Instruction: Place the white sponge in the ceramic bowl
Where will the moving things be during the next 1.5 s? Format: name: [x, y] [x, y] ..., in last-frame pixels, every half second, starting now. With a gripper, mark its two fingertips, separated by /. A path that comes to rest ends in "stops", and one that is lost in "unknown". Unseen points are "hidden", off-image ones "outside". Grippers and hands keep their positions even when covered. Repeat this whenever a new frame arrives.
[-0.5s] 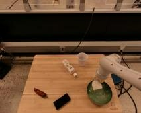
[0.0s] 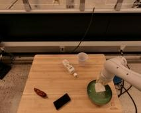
white sponge: [100, 87] [102, 90] [102, 92] [103, 93]
robot's right gripper: [101, 85]/[100, 85] [103, 88]/[101, 88] [106, 92]/[98, 88] [111, 93]/[96, 86]

